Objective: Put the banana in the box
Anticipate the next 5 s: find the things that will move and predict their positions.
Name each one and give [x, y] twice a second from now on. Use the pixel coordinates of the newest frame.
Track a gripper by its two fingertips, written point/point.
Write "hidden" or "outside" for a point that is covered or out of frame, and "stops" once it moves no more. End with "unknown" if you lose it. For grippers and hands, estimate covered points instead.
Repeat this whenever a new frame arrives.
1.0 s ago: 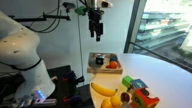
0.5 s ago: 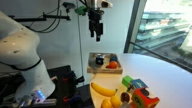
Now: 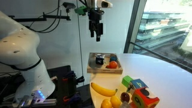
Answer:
gripper: [97, 42]/[92, 38] [98, 43]/[93, 39] [97, 51]/[93, 46] [97, 65]/[95, 58] [98, 76]/[98, 68] [99, 79]/[100, 71] [98, 80]/[99, 72] [99, 87]/[101, 78] [102, 93]/[104, 83] [101, 98]/[103, 88] [103, 95]/[104, 90]

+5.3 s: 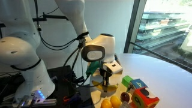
yellow banana: [105, 87] [106, 78] [106, 70] [106, 63] [103, 61] [101, 61] [100, 65] [100, 68] stops
gripper: [105, 92]/[106, 88] [107, 83]/[107, 79] [107, 74]/[107, 70] [108, 67]/[107, 64] [106, 63]/[105, 61] [103, 63]/[103, 61] [102, 68]/[101, 65] [102, 69]/[101, 64] [104, 68]/[102, 62] [104, 66]/[102, 61] [104, 64]/[101, 58]

